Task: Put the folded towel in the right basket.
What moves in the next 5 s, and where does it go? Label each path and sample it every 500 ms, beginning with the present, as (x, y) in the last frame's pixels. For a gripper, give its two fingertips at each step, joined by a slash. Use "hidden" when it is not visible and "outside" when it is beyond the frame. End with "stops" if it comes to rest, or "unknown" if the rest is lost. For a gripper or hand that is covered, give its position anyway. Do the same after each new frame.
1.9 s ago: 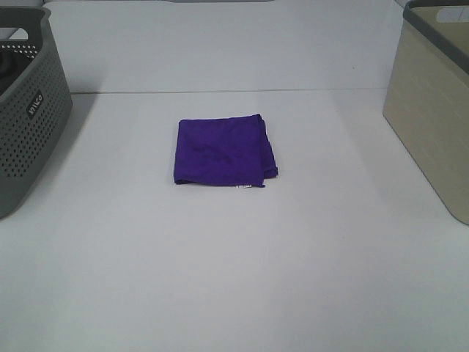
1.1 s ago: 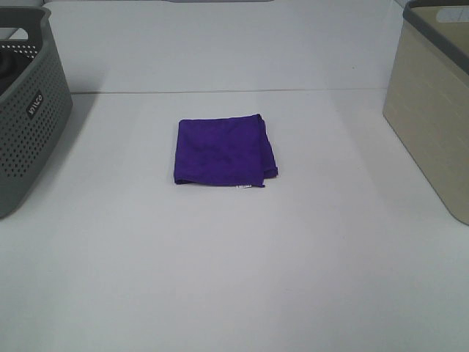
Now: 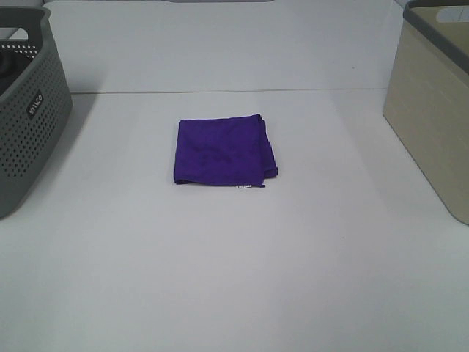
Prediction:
black robot gripper: outside outside outside outside outside outside outside (329, 67)/(390, 87) (261, 121)/(311, 134) (256, 137)/(302, 149) (236, 141)/(280, 151)

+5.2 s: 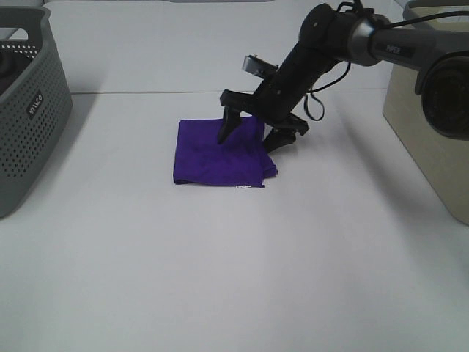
folded purple towel: (223, 152) (202, 139) (206, 113) hidden hidden hidden hidden hidden hidden hidden hidden
black robot gripper: (220, 142)/(264, 151) (200, 127)/(226, 131) (202, 90)/(213, 91) outside outside outside outside outside outside outside outside

